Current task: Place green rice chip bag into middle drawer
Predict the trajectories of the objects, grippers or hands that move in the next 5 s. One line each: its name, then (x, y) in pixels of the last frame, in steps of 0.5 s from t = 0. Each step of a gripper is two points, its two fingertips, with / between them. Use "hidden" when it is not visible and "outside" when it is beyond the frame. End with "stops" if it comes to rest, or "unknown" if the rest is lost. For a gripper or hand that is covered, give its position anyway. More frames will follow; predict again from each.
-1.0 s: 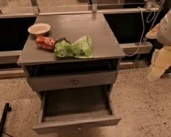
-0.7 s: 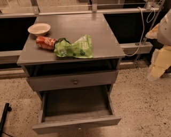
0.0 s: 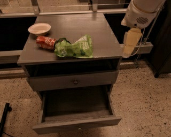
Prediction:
green rice chip bag: (75, 48) (75, 48) (75, 48) (75, 48) (75, 48) (75, 49) (75, 49) (79, 53) (85, 61) (85, 64) (86, 67)
robot gripper: (126, 56)/(122, 24) (106, 46)/(103, 19) (100, 42)/(95, 17) (87, 47)/(85, 23) (81, 52)/(80, 30) (80, 55)/(79, 38) (80, 54)/(78, 44) (82, 55)/(81, 51) (91, 64)/(88, 58) (91, 67)/(88, 62) (91, 69)/(88, 64)

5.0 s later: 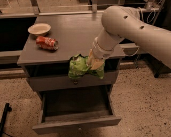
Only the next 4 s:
green rice chip bag: (86, 67) (86, 67) (86, 71) (87, 76) (87, 82) (87, 98) (87, 104) (88, 104) (89, 105)
robot gripper: (91, 69)/(88, 64) (91, 70)/(87, 65) (90, 73)/(87, 68) (90, 76)/(88, 72) (90, 80)/(88, 77) (89, 97)/(88, 94) (90, 103)/(88, 100) (90, 103)/(89, 100) (91, 104)/(90, 101)

